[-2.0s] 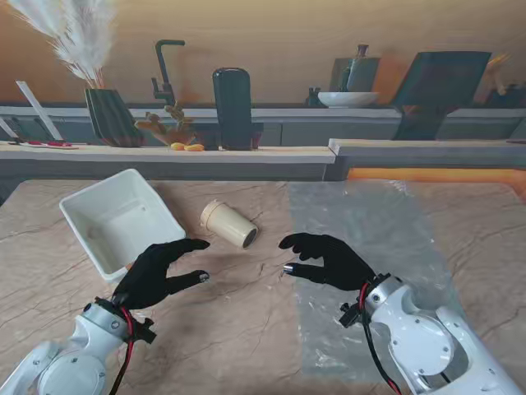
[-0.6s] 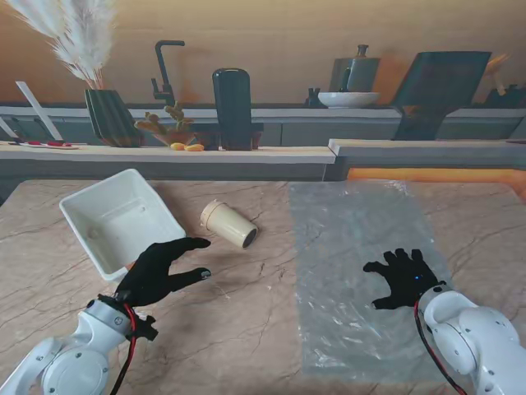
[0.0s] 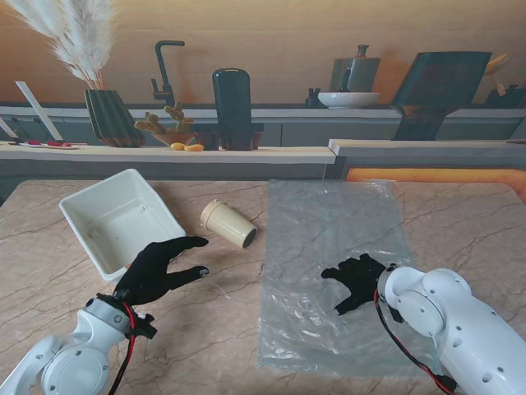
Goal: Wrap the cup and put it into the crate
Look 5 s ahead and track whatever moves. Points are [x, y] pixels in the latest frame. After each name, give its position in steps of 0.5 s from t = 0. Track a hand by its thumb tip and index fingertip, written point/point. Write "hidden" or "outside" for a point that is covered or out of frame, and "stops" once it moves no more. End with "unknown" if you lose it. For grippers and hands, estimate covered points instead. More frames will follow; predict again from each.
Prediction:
beige lidded cup: [228, 224] [228, 224] [228, 224] [228, 224] [228, 224] [228, 224] [228, 224] [227, 225] [235, 231] [269, 255] [305, 311]
clear plastic sheet: [340, 277] [330, 290] [326, 294] stops
left: [207, 272]/[207, 241] [208, 272]/[208, 243] [210, 272]/[210, 243] [212, 271]/[212, 241] [228, 251]/[224, 216] [228, 241]/[248, 206] [222, 241]/[242, 209] [223, 242]/[240, 210] [236, 250]/[248, 212] [266, 279]/[279, 234] [304, 336]/[315, 286]
right: [337, 312]/[322, 274] [330, 325]/[313, 289] [321, 319]/[308, 287] [314, 309]/[307, 278] [302, 276]/[296, 242] [302, 271]/[298, 235] [305, 269]/[304, 233] [308, 268]/[307, 232] [311, 267]/[310, 232] [325, 267]/[328, 230] [338, 269]/[343, 230]

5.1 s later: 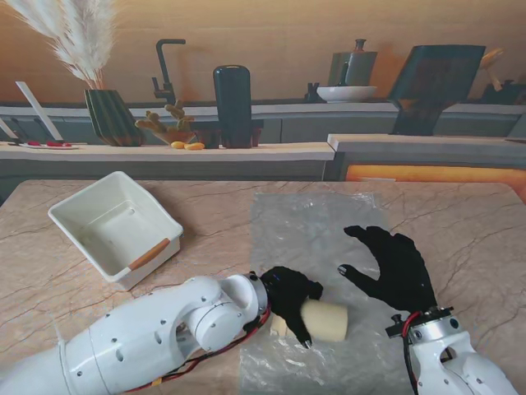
beige lidded cup: [310, 319] [324, 337] [321, 333] [322, 333] [319, 335] [317, 333] [313, 326] [308, 316] stops
clear plastic sheet: [324, 296] [324, 296] [324, 296] [325, 296] [325, 296] [325, 296] [321, 293] [314, 288] [311, 286] [310, 283] [309, 279]
left: [309, 345]/[320, 294] [328, 363]/[331, 309] [327, 356]/[326, 309] [329, 354]/[325, 310] [327, 352]/[322, 311] [327, 348]/[320, 309] [324, 338]/[314, 302] [320, 326]/[307, 293] [319, 321]/[306, 289] [318, 323]/[307, 289] [318, 322]/[311, 289]
right: [339, 269]/[345, 230] [332, 271]/[336, 233] [330, 270]/[333, 233] [329, 270]/[333, 233] [330, 279]/[331, 241] [345, 332]/[338, 289] [363, 381]/[345, 338] [370, 392]/[339, 353] [359, 386]/[333, 342] [350, 366]/[332, 337] [344, 346]/[333, 333]

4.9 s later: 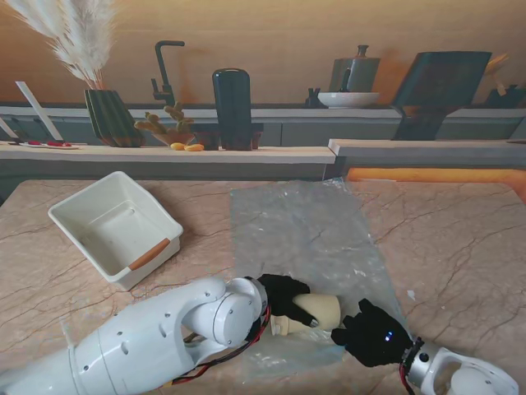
beige lidded cup: [305, 314] [306, 319] [304, 315] [303, 313] [303, 311] [300, 308] [298, 305] [297, 305] [296, 307] [293, 306] [291, 305]
clear plastic sheet: [309, 280] [308, 276] [305, 266] [301, 263] [296, 260] [293, 259] [289, 259] stops
left: [316, 324]/[309, 290] [321, 316]/[315, 286] [318, 325]/[318, 296] [307, 318]/[316, 294] [296, 311]/[313, 292] [287, 302]/[306, 283] [277, 293]/[298, 273] [277, 286]/[295, 268] [280, 281]/[292, 264] [281, 277]/[288, 256] [280, 280]/[285, 257]
right: [344, 350]/[333, 336] [343, 337]/[334, 326] [344, 325]/[336, 312] [344, 318]/[337, 305] [343, 311]/[338, 299] [335, 313]/[326, 292] [326, 317]/[312, 284] [311, 318]/[297, 280] [297, 319]/[285, 279] [294, 322]/[286, 280] [293, 322]/[286, 281]

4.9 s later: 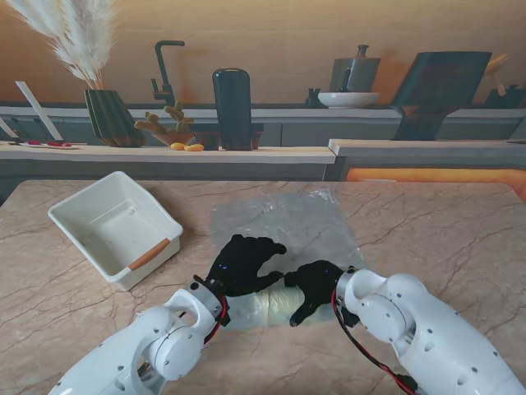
beige lidded cup: [291, 306] [289, 301] [288, 300] [287, 300] [286, 298] [286, 299] [285, 299] [283, 298] [281, 296] [280, 293] [281, 290]
clear plastic sheet: [288, 262] [287, 259] [287, 258] [285, 258] [283, 261] [280, 263] stops
left: [282, 275]/[285, 250] [274, 293]/[283, 275] [275, 309]/[284, 283] [275, 315]/[283, 281] [277, 303]/[275, 277] [278, 297]/[271, 278] [277, 294]/[269, 279] [273, 284]/[266, 269] [269, 269]/[262, 251] [269, 288]/[269, 260] [271, 309]/[278, 274]
right: [293, 323]/[286, 281] [293, 318]/[286, 278] [292, 316]/[286, 277] [293, 314]/[287, 276] [296, 291]/[290, 260] [296, 292]/[283, 259] [297, 303]/[279, 263] [296, 310]/[278, 266] [290, 316]/[273, 270] [288, 315]/[271, 274] [288, 307]/[273, 272]

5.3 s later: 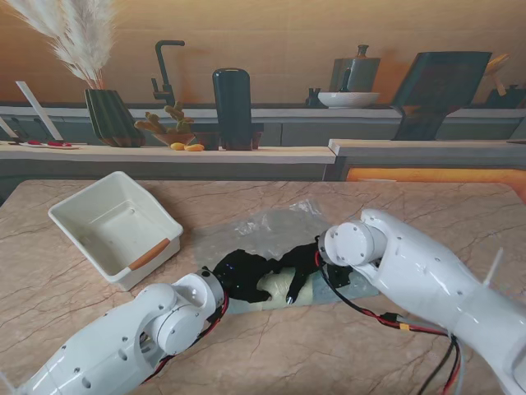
beige lidded cup: [281, 289] [283, 294] [282, 288] [275, 283] [273, 278] [277, 290] [279, 285] [277, 274] [278, 268] [276, 265] [274, 273]
clear plastic sheet: [277, 261] [275, 269] [274, 267] [271, 265] [268, 266] [274, 275] [277, 273] [275, 267] [272, 263] [269, 264] [272, 271]
left: [270, 297]/[278, 268] [275, 294]/[277, 272] [275, 278]/[273, 267] [264, 263]/[262, 252] [259, 275]/[263, 255] [264, 308]/[273, 281] [263, 304]/[279, 276] [260, 289]/[271, 262] [259, 278]/[261, 254] [256, 272]/[255, 254] [257, 278]/[257, 254]
right: [289, 301]/[275, 267] [292, 278]/[285, 249] [293, 299]/[278, 258] [288, 300]/[266, 263] [287, 295]/[264, 260] [290, 309]/[270, 270] [292, 298]/[279, 264] [291, 280]/[281, 253] [292, 288]/[273, 251] [287, 287]/[267, 249] [286, 294]/[271, 255]

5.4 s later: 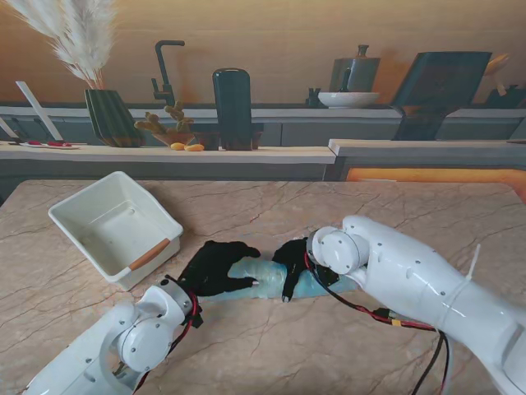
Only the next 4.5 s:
beige lidded cup: [273, 279] [282, 281] [278, 267] [278, 263] [278, 262] [275, 260] [272, 258] [274, 263] [279, 271] [279, 274]
clear plastic sheet: [274, 276] [284, 280] [278, 269] [275, 264] [271, 266] [269, 264] [267, 261] [272, 264] [279, 268] [277, 273]
left: [257, 282]/[259, 254] [260, 293]/[279, 265] [260, 283]/[268, 252] [257, 280]/[262, 249] [260, 277]/[259, 249] [259, 273]/[260, 246] [257, 268]/[260, 242] [262, 273]/[266, 245] [268, 281]/[274, 250] [270, 284]/[282, 254]
right: [285, 300]/[275, 259] [294, 300]/[290, 263] [295, 276]/[293, 247] [297, 274]/[287, 233] [294, 291]/[274, 250] [288, 284]/[267, 246] [282, 275]/[260, 241] [279, 277]/[262, 244] [277, 282]/[268, 249] [280, 274]/[271, 239]

